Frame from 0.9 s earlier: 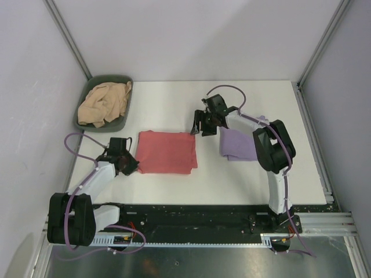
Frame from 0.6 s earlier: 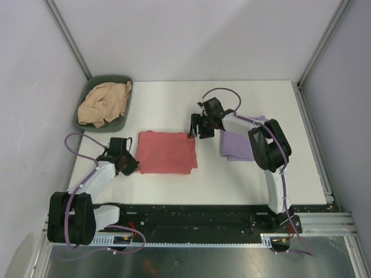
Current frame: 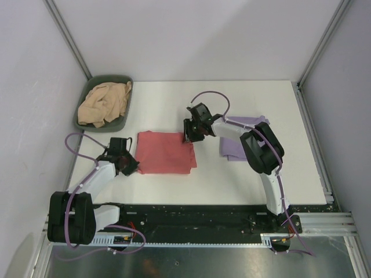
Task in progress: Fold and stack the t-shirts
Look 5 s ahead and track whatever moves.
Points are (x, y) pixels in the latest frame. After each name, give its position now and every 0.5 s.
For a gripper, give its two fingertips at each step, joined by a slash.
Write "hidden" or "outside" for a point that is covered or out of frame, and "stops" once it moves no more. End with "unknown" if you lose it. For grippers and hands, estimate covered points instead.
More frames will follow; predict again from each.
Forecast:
red folded t-shirt: (166, 152) (166, 153) (168, 151) (175, 148) (197, 133) (227, 125) (239, 127) (243, 131) (245, 134) stops
robot's left gripper: (137, 168)/(137, 168) (140, 160)/(140, 160) (141, 157)/(141, 157) (146, 154)/(146, 154) (167, 140)/(167, 140) (200, 127)/(200, 127) (216, 132)/(216, 132) (219, 142)/(219, 142) (219, 150)/(219, 150) (206, 157)/(219, 155) (189, 145)/(202, 143)
robot's right gripper: (184, 142)/(189, 142) (188, 143)/(188, 143) (188, 137)/(188, 137) (193, 135)/(193, 135) (215, 118)/(215, 118) (253, 111)/(253, 111) (268, 113)/(268, 113) (269, 116)/(269, 116) (270, 123)/(270, 123) (262, 116)/(273, 121) (233, 131)/(243, 135)

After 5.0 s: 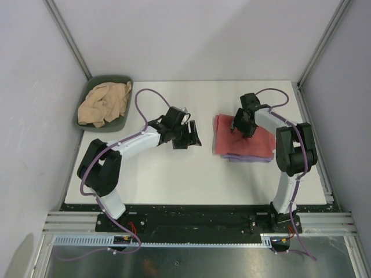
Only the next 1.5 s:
red folded t-shirt: (244, 137) (265, 153) (273, 159) (274, 160)
purple folded t-shirt: (245, 140) (267, 159) (275, 165) (275, 165)
robot's left gripper: (188, 147)/(200, 144) (184, 146)/(196, 143) (184, 147)/(196, 144) (169, 147)/(186, 145)
robot's right gripper: (234, 131)/(244, 136) (259, 145)/(267, 153) (270, 152)/(281, 161) (220, 136)/(235, 141)

